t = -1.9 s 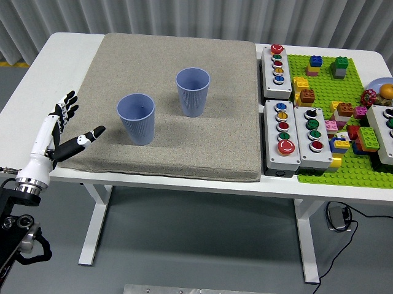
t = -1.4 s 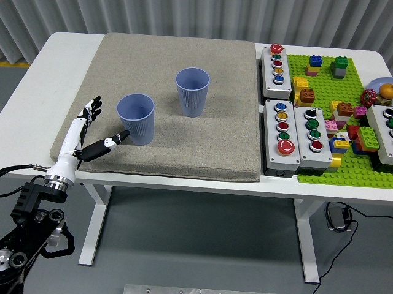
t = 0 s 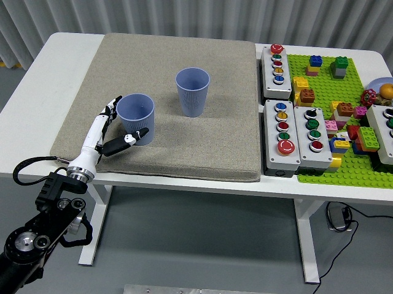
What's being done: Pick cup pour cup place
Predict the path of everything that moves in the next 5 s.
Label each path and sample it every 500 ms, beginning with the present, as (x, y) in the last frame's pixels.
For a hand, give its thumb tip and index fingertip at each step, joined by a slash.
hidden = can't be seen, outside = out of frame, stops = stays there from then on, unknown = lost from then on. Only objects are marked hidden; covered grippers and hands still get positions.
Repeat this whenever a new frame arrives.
blue ribbed cup: (137, 118) (137, 118) (137, 118) (139, 118) (140, 119) (140, 119) (141, 114) (145, 98) (148, 80) (150, 71) (149, 70)
white and black robot hand: (147, 129)/(121, 96) (151, 126)/(125, 93) (154, 124)/(129, 91) (158, 122)/(134, 92) (161, 121)/(139, 94) (159, 119)/(135, 99) (161, 115)/(136, 93) (165, 104)/(142, 76) (169, 92)/(148, 57) (171, 87)/(152, 50) (170, 86)/(152, 49)

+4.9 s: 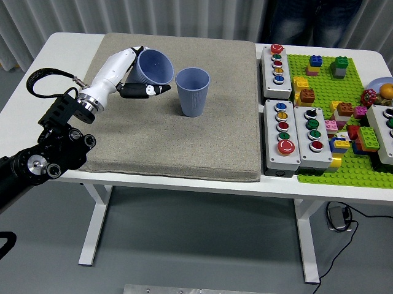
blue ribbed cup: (149, 70) (147, 66) (150, 62) (154, 59) (157, 57) (162, 55) (164, 56) (165, 58) (162, 57) (160, 56) (158, 56)
white and black robot hand: (170, 87)/(152, 50) (169, 83)/(151, 45) (171, 81)/(156, 43) (174, 80)/(161, 40) (176, 79)/(165, 38) (180, 78)/(171, 37) (181, 79)/(176, 37) (180, 81)/(178, 39) (178, 80)/(176, 38) (176, 80)/(174, 37) (174, 80)/(173, 38)
human hand on the left: outside outside outside (237, 12)/(228, 21) (215, 86)/(184, 92) (206, 104)/(177, 110) (209, 84)/(183, 89) (217, 50)/(193, 55) (220, 34)/(206, 40) (208, 5)/(203, 7) outside
human hand on the right: outside outside outside (314, 17)/(315, 23) outside outside outside (308, 23)/(306, 27) (295, 13)/(294, 18) outside outside

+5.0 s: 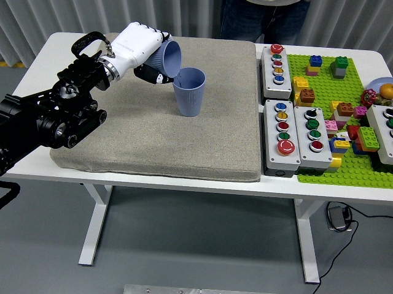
blue ribbed cup: (158, 56) (160, 51) (163, 52) (165, 53) (165, 55) (166, 55) (167, 52) (162, 40) (136, 32) (112, 50) (119, 76)
white and black robot hand: (174, 80)/(173, 38) (174, 75)/(175, 33) (176, 76)/(179, 34) (177, 78)/(182, 36) (176, 80)/(181, 38) (177, 79)/(183, 38) (178, 77)/(185, 35) (177, 63)/(172, 21) (157, 43)/(132, 9) (134, 48)/(101, 27) (141, 74)/(107, 55)

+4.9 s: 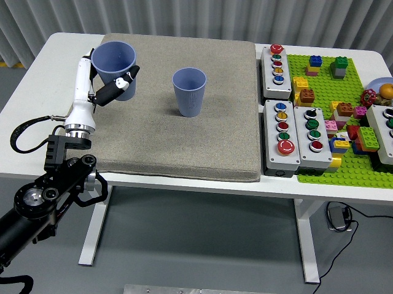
blue ribbed cup: (115, 69) (131, 105) (138, 111) (140, 115) (141, 113) (140, 115) stops
white and black robot hand: (138, 67)/(103, 48) (152, 102)/(123, 84) (158, 107)/(130, 89) (160, 111)/(133, 93) (161, 113)/(138, 86) (158, 114)/(135, 85) (159, 116)/(133, 84) (154, 111)/(128, 81) (125, 93)/(104, 71) (77, 64)/(60, 48) (61, 54)/(48, 43)

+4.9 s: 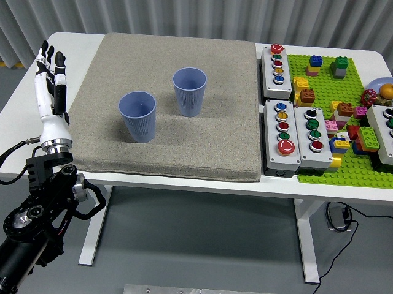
white and black robot hand: (60, 53)/(46, 42) (68, 57)/(56, 46) (64, 56)/(55, 45) (62, 54)/(53, 43) (58, 53)/(51, 42) (52, 55)/(51, 47) (53, 55)/(51, 47) (53, 54)/(51, 46) (53, 55)/(51, 47) (53, 54)/(51, 46) (51, 52)/(49, 43)

